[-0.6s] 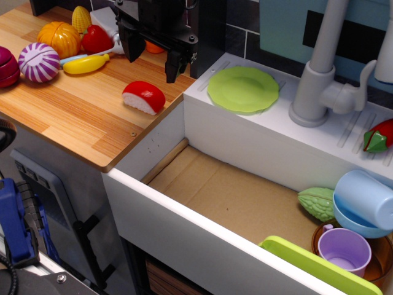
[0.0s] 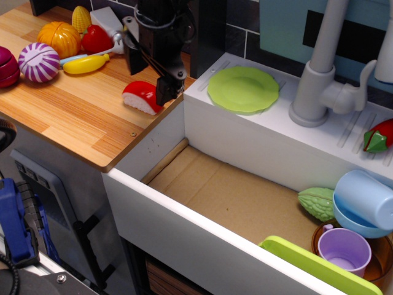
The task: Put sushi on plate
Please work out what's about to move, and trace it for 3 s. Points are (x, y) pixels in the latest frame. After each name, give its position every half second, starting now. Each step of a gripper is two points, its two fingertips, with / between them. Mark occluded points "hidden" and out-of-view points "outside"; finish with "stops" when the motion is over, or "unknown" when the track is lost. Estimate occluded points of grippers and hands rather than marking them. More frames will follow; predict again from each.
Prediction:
red and white toy sushi: (144, 98) (144, 98) (144, 98) (145, 97) (153, 95) (161, 92) (165, 90)
black robot gripper: (160, 104)/(133, 74) (153, 96)/(153, 65) (145, 104)/(155, 69) (145, 113)/(152, 78) (153, 110)/(159, 80) (161, 108)/(166, 82) (166, 106)/(170, 83)

